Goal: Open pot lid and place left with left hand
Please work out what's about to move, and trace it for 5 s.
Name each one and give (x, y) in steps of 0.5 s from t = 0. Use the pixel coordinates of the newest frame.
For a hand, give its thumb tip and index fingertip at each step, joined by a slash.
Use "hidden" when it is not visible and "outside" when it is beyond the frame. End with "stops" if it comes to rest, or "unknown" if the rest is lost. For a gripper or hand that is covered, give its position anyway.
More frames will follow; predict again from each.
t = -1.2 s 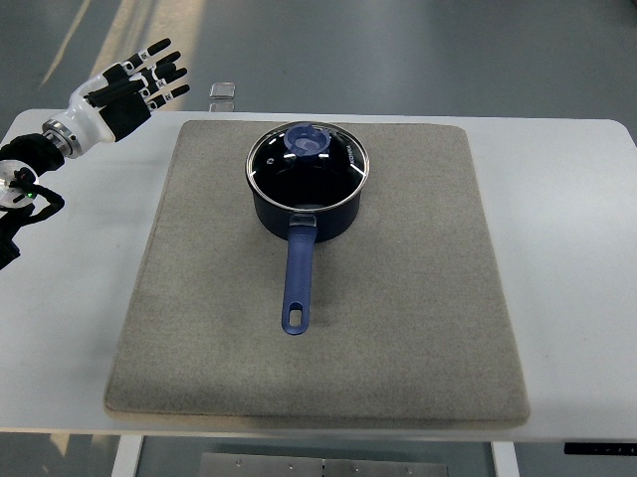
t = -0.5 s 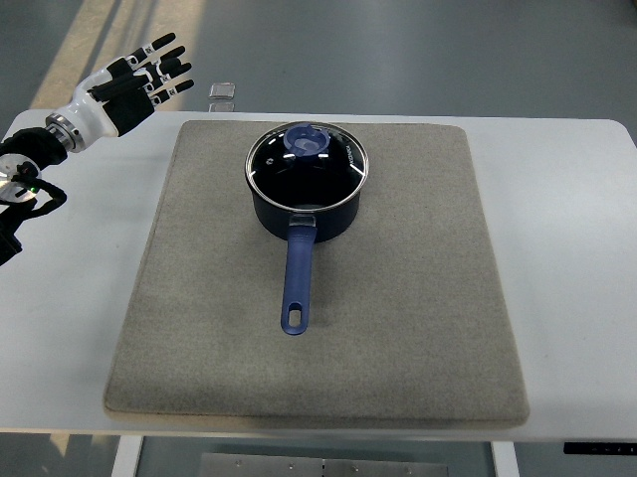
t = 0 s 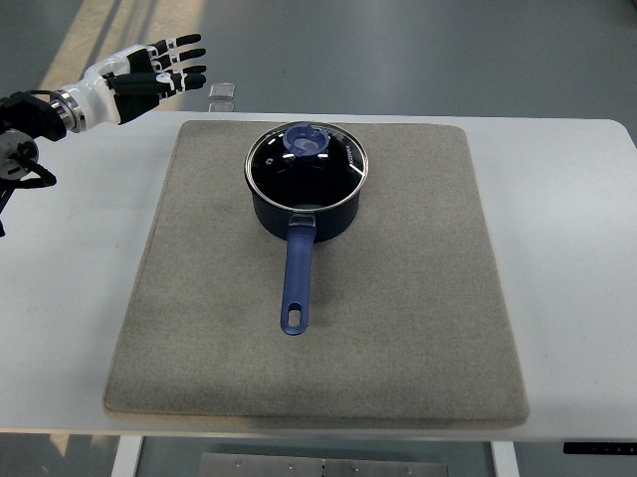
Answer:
glass pot lid with blue knob: (307, 166) (307, 166) (307, 166) (307, 166) (307, 166) (307, 166) (306, 167) (304, 168) (304, 165) (275, 149) (227, 130)
black and white robot hand: (204, 80)/(199, 38) (215, 107)/(234, 32) (241, 152)/(298, 81) (268, 161)/(334, 102) (274, 164)/(337, 115) (279, 166)/(339, 127) (287, 163)/(333, 132) (288, 160)/(327, 133) (287, 156)/(328, 130) (259, 141)/(297, 116) (213, 124)/(245, 100)

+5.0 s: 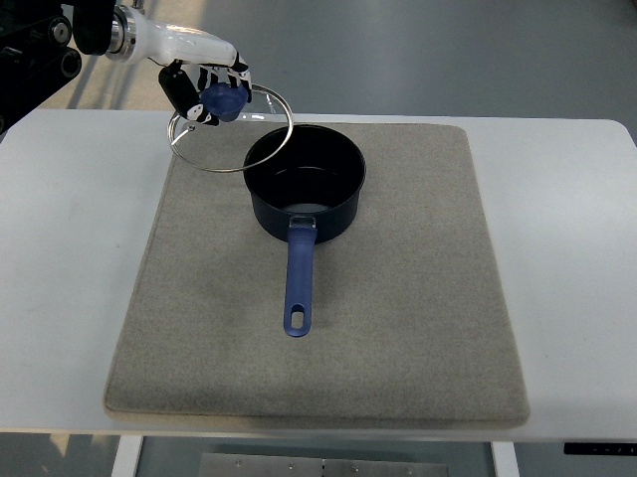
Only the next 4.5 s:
glass pot lid with blue knob: (230, 128) (178, 161) (188, 185) (196, 190) (199, 185) stops
black and white robot hand: (216, 122)/(248, 98) (165, 156)/(194, 132) (176, 181)/(203, 157) (182, 186)/(213, 156) (198, 160)/(225, 99) (209, 113)/(207, 45) (187, 92)/(180, 43) (152, 95)/(161, 71) (143, 91)/(152, 70) (134, 86)/(144, 68)

